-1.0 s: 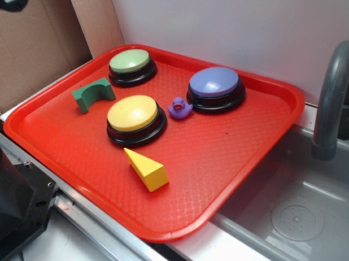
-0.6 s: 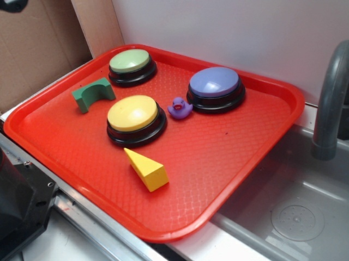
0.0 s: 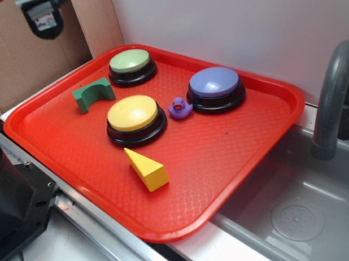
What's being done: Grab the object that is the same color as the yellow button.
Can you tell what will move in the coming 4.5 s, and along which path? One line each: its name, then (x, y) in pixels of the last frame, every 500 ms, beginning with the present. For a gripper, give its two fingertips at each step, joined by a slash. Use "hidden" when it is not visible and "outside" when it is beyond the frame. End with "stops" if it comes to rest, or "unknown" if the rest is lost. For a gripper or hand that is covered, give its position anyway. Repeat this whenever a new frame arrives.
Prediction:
yellow wedge block: (148, 170) (148, 170) (148, 170) (148, 170) (148, 170) (149, 169) (152, 166) (141, 138) (92, 85) (43, 47)
robot's right gripper: (53, 7)/(60, 30) (117, 25)/(96, 58) (160, 78)/(119, 106) (169, 119)/(127, 146) (172, 146)/(131, 172) (177, 162)/(140, 188) (176, 167)/(156, 181) (152, 141)/(137, 158) (106, 91)/(102, 106) (53, 57)/(59, 67)

